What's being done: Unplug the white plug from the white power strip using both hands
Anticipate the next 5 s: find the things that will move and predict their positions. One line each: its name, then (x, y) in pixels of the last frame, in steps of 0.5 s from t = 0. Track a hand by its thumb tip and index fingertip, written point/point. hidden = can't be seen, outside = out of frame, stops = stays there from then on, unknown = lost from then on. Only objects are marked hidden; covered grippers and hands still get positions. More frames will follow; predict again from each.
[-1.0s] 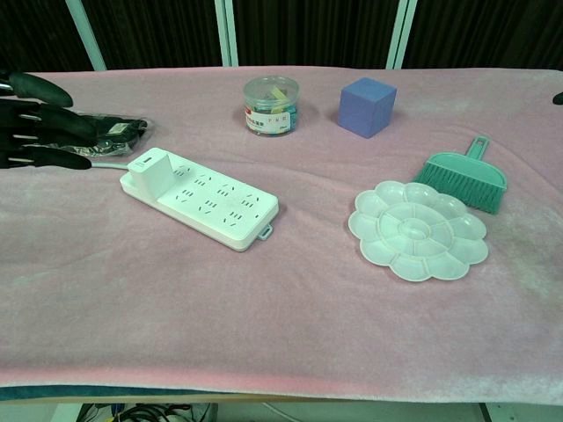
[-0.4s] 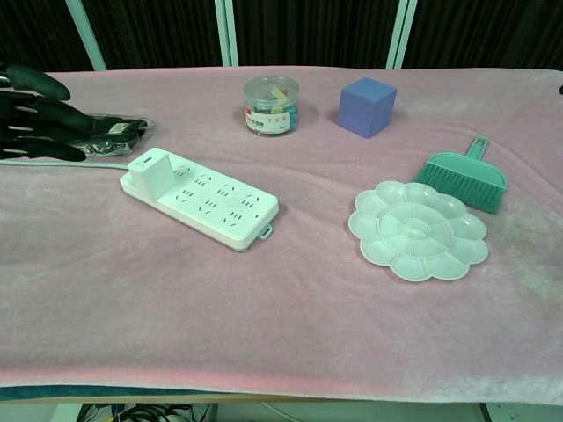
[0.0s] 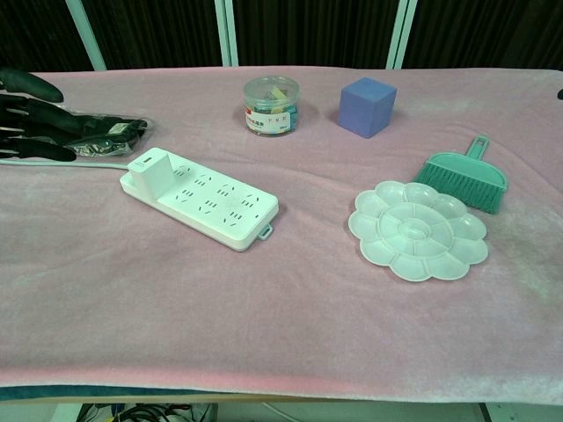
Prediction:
left robot hand: (0, 97)/(62, 99) (0, 154)/(81, 134) (6, 204)/(89, 97) (17, 200)/(72, 95) (30, 217)/(85, 120) (64, 207)/(118, 119) (97, 208)/(148, 128) (125, 206)/(172, 135) (148, 209)/(189, 155) (160, 204)/(187, 169) (156, 204)/(184, 169)
right robot hand: outside (561, 132)/(560, 78) (552, 152)/(480, 117) (363, 213)/(311, 177) (275, 215)/(230, 184) (240, 219)/(197, 189) (249, 229)/(208, 200) (252, 232)/(210, 202) (253, 232)/(212, 202) (257, 230)/(216, 201) (263, 229)/(221, 200)

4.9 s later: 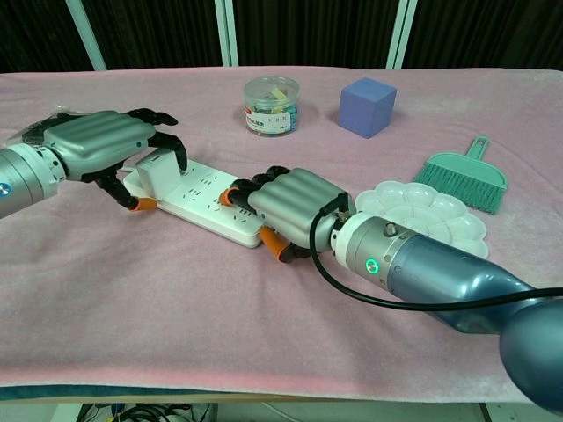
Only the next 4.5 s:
white plug: (159, 173) (161, 174) (163, 174) (164, 173) (167, 164) (173, 137) (123, 121) (26, 157) (2, 202) (70, 266)
left robot hand: (156, 204)/(184, 169) (157, 203)/(184, 171) (159, 203)/(186, 172) (158, 201)/(186, 172) (160, 190)/(189, 164) (167, 165)/(193, 135) (118, 154)/(148, 119) (20, 191)/(58, 150) (0, 233)/(27, 195) (0, 215)/(27, 146)
right robot hand: (262, 229)/(221, 200) (264, 229)/(222, 200) (267, 229)/(224, 200) (267, 229)/(224, 200) (266, 228)/(224, 198) (266, 231)/(224, 201) (267, 217)/(226, 184) (300, 142)/(260, 102) (482, 71)/(443, 15) outside

